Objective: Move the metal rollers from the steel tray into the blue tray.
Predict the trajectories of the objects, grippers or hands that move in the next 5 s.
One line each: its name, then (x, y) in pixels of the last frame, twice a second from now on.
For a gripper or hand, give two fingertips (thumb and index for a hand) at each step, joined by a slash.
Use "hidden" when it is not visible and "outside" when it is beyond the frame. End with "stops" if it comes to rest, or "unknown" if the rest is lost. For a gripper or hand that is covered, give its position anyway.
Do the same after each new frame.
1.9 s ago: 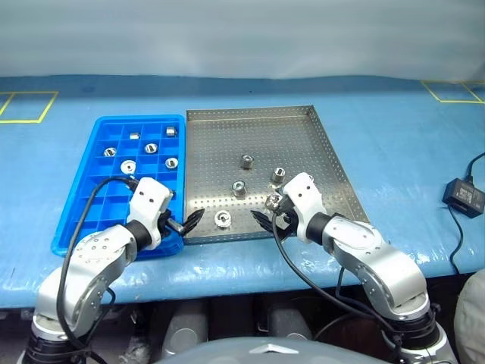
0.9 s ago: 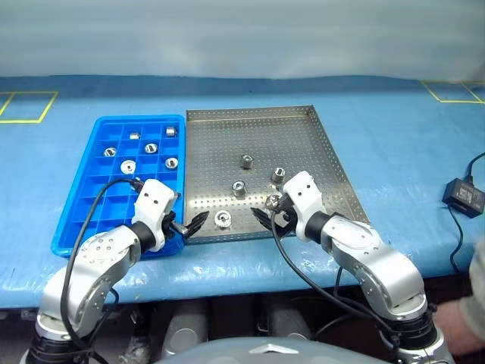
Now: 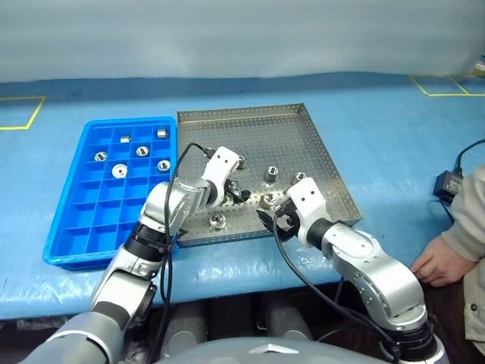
metal roller: (233, 188) (231, 187) (138, 158) hidden hidden (90, 190) hidden hidden (94, 188) hidden hidden
wide metal roller: (217, 221) (217, 221) (221, 219) (222, 219) (224, 219) (218, 221) (206, 202) (186, 170) (149, 154) (127, 185) hidden
metal roller: (240, 162) (239, 162) (243, 162) (246, 162) (248, 162) (240, 162) (239, 162) (239, 162) (242, 162) (248, 162) (250, 162)
metal roller: (271, 174) (270, 174) (276, 174) (278, 175) (280, 176) (272, 174) (271, 174) (271, 174) (274, 174) (279, 175) (281, 176)
metal roller: (299, 180) (298, 179) (303, 181) (305, 182) (307, 183) (300, 180) (299, 180) (299, 180) (302, 181) (307, 183) (309, 184)
left gripper: (230, 182)/(250, 193) (227, 183)/(239, 190) (131, 156)/(149, 157) (126, 146)/(153, 146) (121, 135)/(157, 136) (195, 181)/(224, 195) (197, 190)/(218, 200) (177, 162)/(197, 169) (139, 153)/(158, 155) (119, 182)/(137, 184) (117, 177)/(149, 177)
right gripper: (256, 210)/(283, 193) (252, 211)/(280, 193) (217, 206)/(243, 181) (217, 209)/(242, 184) (217, 213)/(241, 187) (245, 211)/(269, 192) (246, 213)/(271, 195) (241, 213)/(266, 194) (233, 212)/(258, 193) (219, 220)/(242, 197) (216, 221)/(239, 197)
human hand: (411, 269)/(415, 275) (409, 268)/(413, 276) (414, 275)/(418, 281) (415, 277)/(420, 284) (417, 279)/(421, 286) (410, 272)/(414, 279) (409, 271)/(414, 278) (408, 271)/(413, 278) (411, 275)/(417, 281) (416, 279)/(421, 286) (418, 281)/(423, 288)

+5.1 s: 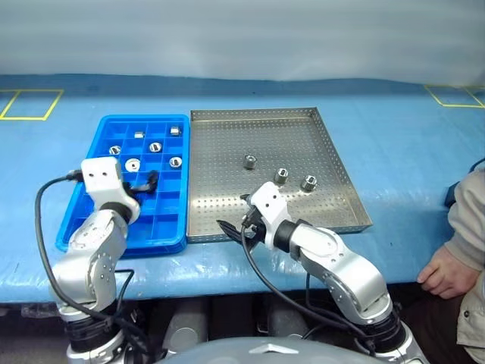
metal roller: hidden (95, 188) (89, 192) (86, 193) (82, 196) (104, 183) (120, 174) (120, 174) hidden hidden (102, 184)
wide metal roller: hidden hidden (108, 214) (105, 216) (102, 218) (122, 207) (136, 198) (136, 198) hidden hidden (117, 206)
metal roller: (250, 162) (242, 162) (238, 161) (236, 161) (208, 129) (126, 173) (82, 208) (98, 224) (92, 230) (89, 233) (86, 236)
metal roller: (281, 176) (274, 174) (270, 174) (268, 173) (265, 172) (282, 176) (295, 180) (293, 179) (287, 177) (283, 175) (279, 173)
metal roller: (309, 184) (302, 180) (297, 179) (295, 179) (293, 178) (310, 184) (323, 189) (321, 188) (315, 185) (312, 183) (310, 181)
wide metal roller: hidden hidden hidden hidden hidden hidden (288, 206) (288, 206) hidden hidden (275, 202)
left gripper: (120, 171)/(155, 171) (213, 159)/(243, 165) (232, 155)/(251, 158) (231, 157)/(246, 162) (201, 125)/(219, 127) (119, 170)/(137, 169) (73, 203)/(92, 200) (94, 201)/(122, 200) (152, 171)/(187, 176) (191, 190)/(222, 203) (222, 205)/(249, 224)
right gripper: (217, 221)/(240, 196) (225, 213)/(252, 193) (228, 214)/(255, 193) (228, 214)/(255, 194) (221, 211)/(249, 190) (192, 225)/(214, 194) (174, 238)/(191, 201) (186, 229)/(205, 197) (228, 181)/(253, 169) (251, 178)/(274, 170) (271, 175)/(288, 171)
human hand: (418, 281)/(423, 288) (411, 273)/(417, 281) (408, 268)/(413, 276) (405, 266)/(411, 273) (404, 265)/(409, 271) (419, 283)/(423, 290) (430, 297)/(434, 305) (429, 295)/(433, 303) (424, 288)/(428, 296) (421, 284)/(426, 292) (419, 280)/(424, 287)

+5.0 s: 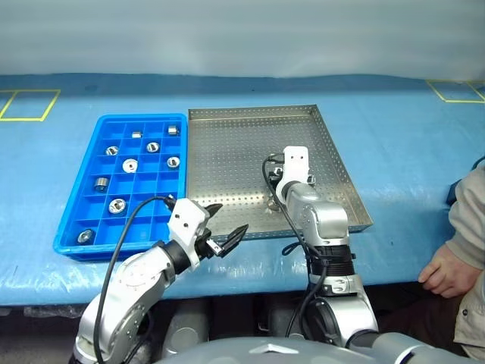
metal roller: (102, 184) (106, 181) (141, 165) (163, 157) (138, 168) (113, 179) (96, 186) (98, 185) (100, 184) (111, 179) (132, 169)
wide metal roller: (117, 206) hidden (152, 187) (171, 180) (149, 190) (128, 201) (112, 209) (114, 208) (116, 206) (125, 202) (143, 192)
metal roller: (86, 236) (89, 232) (121, 210) (139, 199) (118, 214) (96, 229) (80, 240) (83, 239) (84, 238) (86, 235) hidden
metal roller: (279, 173) (224, 158) (189, 165) (193, 167) (175, 174) (157, 182) (143, 189) (145, 188) (146, 187) (156, 183) (174, 177)
metal roller: (310, 181) (313, 184) (343, 197) (365, 209) hidden hidden hidden (300, 180) (291, 177) (239, 168) (192, 193)
wide metal roller: (275, 202) hidden (305, 211) (323, 221) (304, 213) (286, 206) (272, 201) (274, 201) (275, 201) (283, 204) (298, 209)
left gripper: (222, 205)/(249, 224) (161, 177)/(194, 181) (115, 199)/(154, 196) (117, 194)/(156, 192) (157, 192)/(192, 196) (197, 189)/(228, 201) (227, 192)/(255, 212) (228, 199)/(255, 218) (222, 200)/(250, 217) (171, 186)/(204, 190) (135, 204)/(172, 204)
right gripper: (271, 175)/(288, 171) (217, 162)/(231, 152) (184, 170)/(197, 160) (186, 171)/(202, 162) (222, 172)/(250, 165) (258, 173)/(299, 169) (282, 177)/(328, 176) (288, 180)/(315, 178) (283, 179)/(301, 175) (231, 170)/(248, 163) (184, 195)/(200, 187)
human hand: (419, 280)/(424, 287) (424, 286)/(428, 294) (449, 322)/(452, 331) (475, 343)/(479, 353) (453, 319)/(457, 328) (431, 295)/(436, 303) (416, 276)/(420, 284) (417, 277)/(422, 285) (419, 278)/(423, 286) (427, 289)/(431, 297) (442, 309)/(445, 318)

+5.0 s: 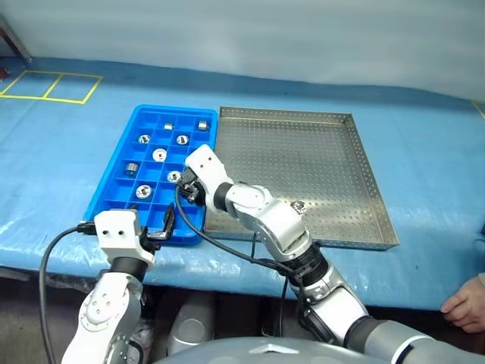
metal roller: (132, 169) (137, 166) (110, 179) (101, 184) (101, 184) (100, 184) (104, 183) (104, 183) (108, 181) (141, 166) (162, 157)
wide metal roller: (143, 192) (149, 190) (124, 201) (117, 206) (117, 206) (116, 206) (119, 205) (119, 205) (123, 202) (152, 188) (171, 181)
metal roller: hidden hidden (93, 230) (86, 236) (86, 236) (84, 237) (87, 234) (87, 234) (91, 231) (120, 211) (139, 200)
metal roller: (174, 177) (179, 175) (155, 183) (148, 186) (148, 186) (146, 187) (149, 185) (149, 185) (154, 183) hidden hidden
metal roller: (192, 193) (197, 197) (170, 204) (163, 207) (163, 207) (162, 207) (164, 207) (164, 206) (168, 205) hidden hidden
wide metal roller: (298, 209) (302, 210) (282, 204) (275, 200) (249, 172) (246, 171) (249, 171) (249, 173) (231, 159) (191, 175) (187, 199)
left gripper: (135, 204)/(172, 204) (157, 195)/(189, 203) (218, 207)/(247, 225) (227, 212)/(254, 233) (227, 212)/(254, 233) (226, 212)/(253, 233) (222, 207)/(250, 226) (220, 206)/(248, 224) (179, 186)/(212, 194) (120, 204)/(159, 201) (147, 214)/(182, 217)
right gripper: (184, 195)/(200, 187) (182, 200)/(208, 187) (248, 177)/(280, 168) (262, 205)/(292, 196) (259, 206)/(289, 196) (251, 186)/(283, 176) (227, 152)/(263, 147) (238, 170)/(260, 164) (224, 162)/(239, 155) (184, 179)/(199, 170) (179, 203)/(196, 194)
human hand: (442, 309)/(445, 318) (446, 315)/(449, 324) (415, 168)/(398, 159) (277, 184)/(267, 184) (248, 177)/(249, 164) (415, 256)/(402, 243) (430, 294)/(429, 306) (429, 292)/(428, 304) (432, 297)/(430, 309) (454, 332)/(451, 340) (472, 351)/(472, 359)

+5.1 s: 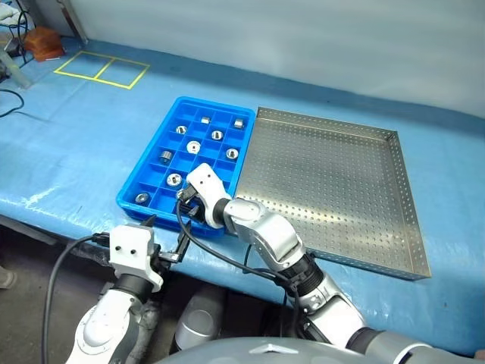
metal roller: (166, 156) (151, 161) (134, 167) (115, 176) (114, 177) (114, 177) (114, 177) (109, 180) (106, 181) (105, 182) (108, 180)
wide metal roller: (174, 180) (161, 184) (145, 190) (129, 198) (127, 199) (127, 199) (127, 199) (124, 202) stops
metal roller: (142, 198) (129, 205) (114, 214) (97, 226) (95, 227) (95, 227) (95, 227) (92, 230) (89, 232) (88, 234) (91, 231)
metal roller: hidden hidden (176, 175) (159, 181) (158, 182) (158, 182) (158, 182) (155, 183) stops
metal roller: hidden hidden (188, 198) (173, 202) (185, 191) (247, 152) (285, 184) (282, 187) (278, 189) (275, 191) (247, 167)
wide metal roller: (189, 203) hidden hidden hidden (149, 227) (149, 227) (149, 227) (146, 229) (143, 231) (142, 232) hidden
left gripper: (156, 215)/(190, 221) (170, 210)/(202, 220) (182, 206)/(211, 219) (191, 208)/(220, 223) (195, 209)/(225, 224) (197, 209)/(226, 225) (199, 210)/(228, 226) (207, 209)/(235, 227) (213, 209)/(241, 228) (216, 209)/(244, 228) (178, 190)/(210, 197)
right gripper: (180, 208)/(198, 199) (196, 197)/(221, 183) (217, 181)/(246, 166) (219, 184)/(246, 169) (221, 184)/(248, 170) (221, 187)/(247, 172) (221, 189)/(247, 174) (249, 188)/(289, 180) (271, 188)/(316, 185) (266, 193)/(285, 188) (239, 170)/(255, 162)
human hand: (475, 354)/(476, 362) (407, 240)/(407, 241) (321, 97)/(321, 89) (183, 170)/(174, 166) (190, 191)/(179, 185) (251, 148)/(249, 143) (289, 179)/(287, 174) (386, 243)/(383, 237) (460, 294)/(457, 285) (439, 287)/(443, 275) (441, 292)/(445, 281)

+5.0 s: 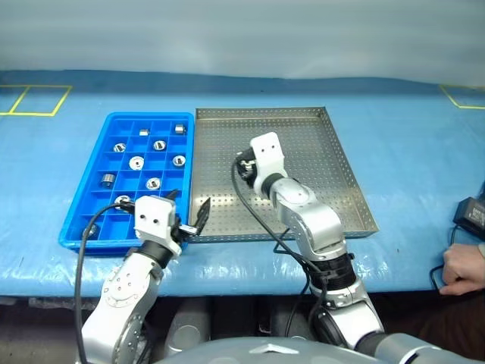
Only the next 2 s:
metal roller: (108, 180) (123, 173) (139, 166) (126, 172) (101, 184)
wide metal roller: (123, 202) (136, 196) (149, 190) (138, 195) (116, 206)
metal roller: (91, 231) (104, 222) (118, 212) (109, 220) (89, 235)
metal roller: (153, 184) (167, 179) (180, 175) (177, 176) hidden
metal roller: (247, 167) (215, 177) (196, 195) (192, 193) hidden
left gripper: (178, 190)/(210, 197) (161, 196)/(195, 203) (157, 203)/(189, 213) (167, 192)/(199, 203) (176, 171)/(205, 183)
right gripper: (239, 170)/(255, 162) (205, 179)/(225, 170) (181, 197)/(207, 186) (203, 199)/(229, 182) (242, 205)/(269, 185)

